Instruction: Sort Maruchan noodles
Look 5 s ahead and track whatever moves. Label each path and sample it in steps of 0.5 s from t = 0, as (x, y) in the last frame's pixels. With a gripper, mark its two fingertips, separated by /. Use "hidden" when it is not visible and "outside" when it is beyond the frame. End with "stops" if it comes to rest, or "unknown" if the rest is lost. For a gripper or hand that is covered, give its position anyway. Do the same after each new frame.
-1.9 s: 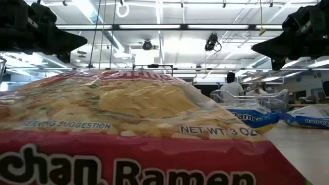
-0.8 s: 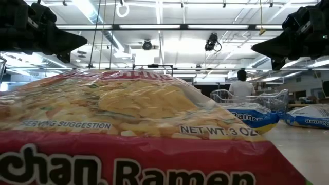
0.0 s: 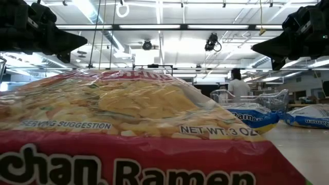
blue ramen packet: (310, 117) (310, 117) (310, 117) (310, 117) (310, 117) (310, 117) (310, 117) (310, 117) (308, 117) (305, 111) (272, 81)
blue ramen packet: (244, 118) (244, 118) (244, 118) (244, 118) (244, 118) (244, 118) (244, 118) (243, 118) (238, 119) (228, 117) (226, 117)
robot's right gripper: (252, 49)/(252, 50) (252, 49)/(252, 50) (251, 49)/(251, 50) (251, 37)/(251, 38) (250, 35)/(249, 37) (244, 27)/(244, 27) (267, 51)/(266, 52) (310, 101)/(305, 98) (315, 123)/(310, 114) (310, 112)/(310, 112) (266, 54)/(266, 54)

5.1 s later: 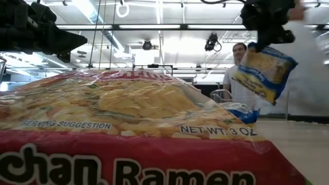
blue ramen packet: (264, 73) (223, 72) (255, 95) (295, 117) (293, 115) (286, 113) (230, 46) (222, 70) (220, 90) (218, 97) (216, 101)
robot's right gripper: (258, 52)/(258, 52) (216, 51)/(216, 51) (282, 81)/(280, 81) outside (272, 114)/(276, 114) (265, 107)/(265, 107) (224, 39)/(224, 39) (219, 64)/(219, 64) (216, 86)/(216, 86) (215, 92)/(215, 90) (216, 74)/(218, 75)

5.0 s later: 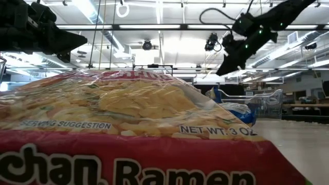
blue ramen packet: (224, 117) (224, 117) (224, 117) (224, 117) (224, 117) (227, 117) (215, 81) (212, 13) (210, 2) (224, 27) (227, 65)
robot's left gripper: (87, 41)/(86, 40) (87, 41)/(86, 40) (87, 41)/(86, 40) (87, 41)/(86, 40) (87, 41)/(86, 40) (87, 41)/(86, 40) (87, 41)/(86, 40) (87, 43)/(86, 42) (87, 57)/(86, 56) (86, 75)/(85, 74) (88, 71)/(87, 71)
robot's right gripper: (216, 74)/(218, 75) (216, 48)/(213, 53) (221, 38)/(209, 51) (233, 51)/(190, 56) (213, 90)/(180, 86) (224, 120)/(195, 114) (198, 92)/(197, 92) outside outside (216, 17)/(216, 17) (220, 60)/(220, 60)

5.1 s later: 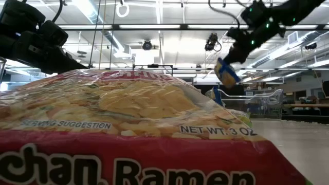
blue ramen packet: (227, 73) (227, 98) (227, 100) (226, 102) stops
blue ramen packet: hidden hidden hidden hidden hidden hidden hidden hidden hidden (144, 69) (194, 52)
robot's right gripper: (219, 65)/(220, 65) (220, 90)/(220, 90) (220, 90)/(220, 89) (214, 62)/(214, 62) (178, 36)/(178, 39) (126, 76)/(130, 74) (126, 107)/(129, 102) (132, 117)/(134, 113) (129, 113)/(129, 113) (141, 53)/(141, 53) (192, 42)/(192, 42)

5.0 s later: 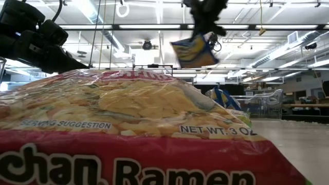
blue ramen packet: (226, 103) (226, 103) (227, 103) (227, 104) (225, 104) (225, 104) (225, 105) (229, 106) (232, 109) stops
blue ramen packet: (194, 52) (245, 67) (241, 88) (239, 102) (240, 104) (242, 107) (244, 108) (250, 108) (256, 109) stops
robot's right gripper: (192, 42)/(192, 42) (241, 58)/(241, 58) (237, 86)/(237, 86) (231, 97)/(231, 97) (231, 94)/(235, 96) (221, 83)/(226, 84) (213, 97)/(221, 98) (225, 97)/(233, 97) (238, 92)/(245, 91) (240, 95)/(248, 94) (226, 97)/(234, 98)

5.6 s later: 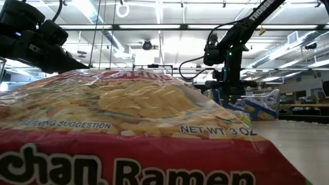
blue ramen packet: (232, 110) (228, 102) (224, 100) (226, 103) (228, 103) (233, 103) (231, 103) (226, 105) stops
blue ramen packet: (258, 109) (258, 110) (258, 110) (258, 110) (258, 110) (258, 110) (258, 110) (257, 110) (253, 109) (248, 109) (245, 108)
robot's right gripper: (227, 106)/(232, 106) (225, 94)/(225, 94) (222, 94)/(222, 94) (221, 97)/(223, 99) (229, 95)/(233, 96) (240, 98)/(248, 98) (236, 95)/(244, 95) (243, 100)/(251, 100) (248, 106)/(249, 106) (232, 91)/(232, 92) (235, 97)/(239, 100)

